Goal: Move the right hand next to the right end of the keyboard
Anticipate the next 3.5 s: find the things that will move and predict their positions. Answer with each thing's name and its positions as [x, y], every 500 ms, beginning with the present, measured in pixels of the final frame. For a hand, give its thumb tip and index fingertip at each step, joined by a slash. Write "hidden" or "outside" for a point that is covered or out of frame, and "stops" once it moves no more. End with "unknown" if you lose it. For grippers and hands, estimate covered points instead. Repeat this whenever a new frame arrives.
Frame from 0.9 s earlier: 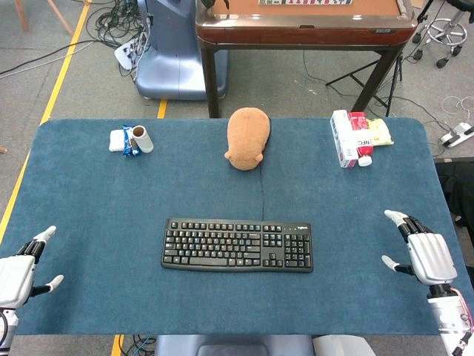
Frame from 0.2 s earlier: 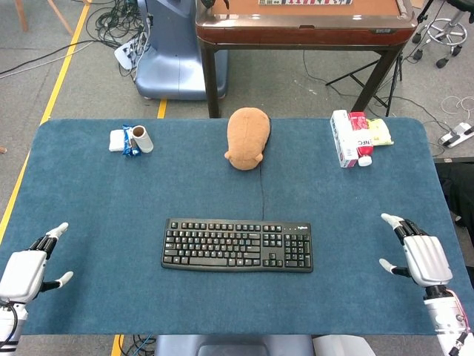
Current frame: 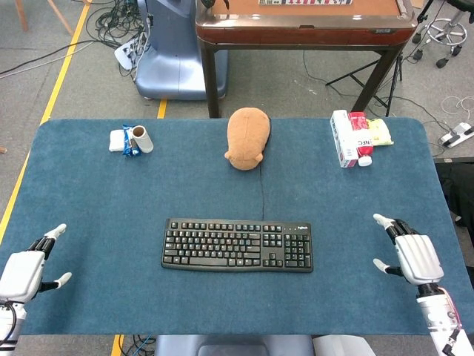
left hand: [70, 274]/[64, 225] [63, 274]/[55, 225] [58, 273]/[48, 225] stops
right hand: [375, 260]/[375, 216] [344, 254]/[335, 216] [323, 252]/[308, 233] [323, 258]/[309, 240] [323, 262]/[310, 245] [323, 261]/[310, 245] [325, 260]/[311, 243] [327, 258]/[313, 241]

